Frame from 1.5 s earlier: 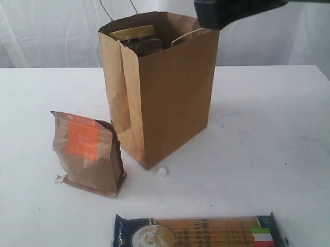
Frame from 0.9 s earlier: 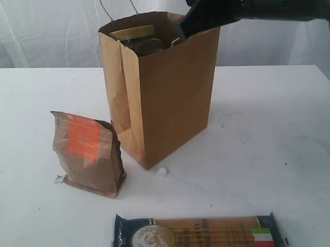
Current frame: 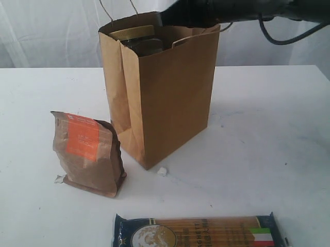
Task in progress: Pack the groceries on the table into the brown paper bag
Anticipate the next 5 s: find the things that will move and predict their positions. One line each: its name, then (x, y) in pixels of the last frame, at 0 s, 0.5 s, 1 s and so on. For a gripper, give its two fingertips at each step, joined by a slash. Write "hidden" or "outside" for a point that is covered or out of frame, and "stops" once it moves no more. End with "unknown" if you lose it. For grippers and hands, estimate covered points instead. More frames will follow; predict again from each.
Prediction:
robot's right gripper: (177, 14)/(180, 13) (165, 7)/(192, 0) outside (272, 74)/(301, 48) (227, 191)/(244, 162) (183, 189)/(198, 169) (162, 180)/(174, 160) (158, 180)/(170, 162) (153, 185)/(164, 169) (157, 176)/(160, 174) (169, 165)/(171, 163)

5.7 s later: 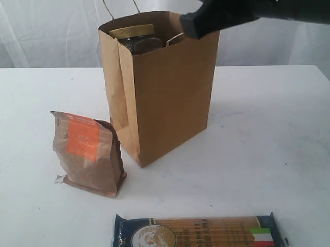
robot's right gripper: outside (173, 1)/outside (160, 7)/outside outside outside (296, 157)/(308, 104) (184, 176)/(189, 131) (123, 147)/(127, 107) (80, 144)/(83, 108) (79, 135)/(85, 108) (87, 141)/(89, 134)

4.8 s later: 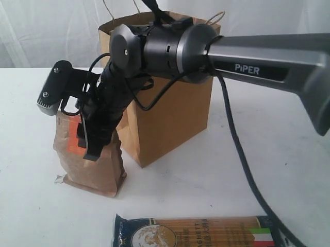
brown pouch with orange label: (89, 153) (95, 155) (100, 147) (184, 131) (285, 47) (276, 3) (207, 2) (207, 3) (193, 3) (175, 10) (183, 22)
robot's right gripper: (84, 145)/(91, 121) (91, 140)/(92, 138) (95, 127)/(97, 124) (195, 122)/(196, 118) (292, 27)/(295, 23) outside outside outside outside outside (195, 11)/(198, 9)

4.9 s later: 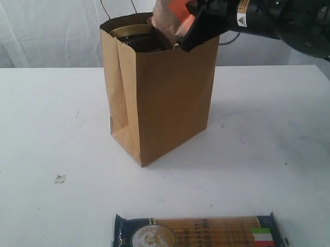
robot's right gripper: (191, 7)/(193, 4) (184, 16)/(200, 2) outside outside outside outside (260, 223)/(264, 165) (224, 240)/(223, 186) outside/(199, 197) outside/(181, 196) outside/(147, 225)

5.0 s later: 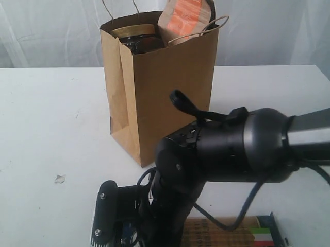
spaghetti packet: (200, 236) (199, 236) (196, 238) (182, 231) (177, 204) (203, 172) (230, 114) (257, 56) (274, 17) (271, 9) (241, 5)
robot's right gripper: outside/(147, 225) outside/(142, 226) outside/(142, 238) (120, 235)/(129, 205) (133, 198)/(144, 167) (174, 146)/(189, 120) (202, 68)/(225, 51) outside outside stops

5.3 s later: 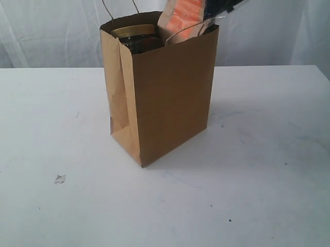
brown pouch with orange label: (186, 27) (186, 27) (186, 27) (187, 28) (190, 29) (190, 30) (189, 31) (189, 31) (189, 31) (180, 32) (171, 32)
spaghetti packet: (223, 3) hidden (200, 1) (184, 4) (163, 9) (155, 26) (154, 44) (156, 48) (152, 50) (142, 51) (135, 52)

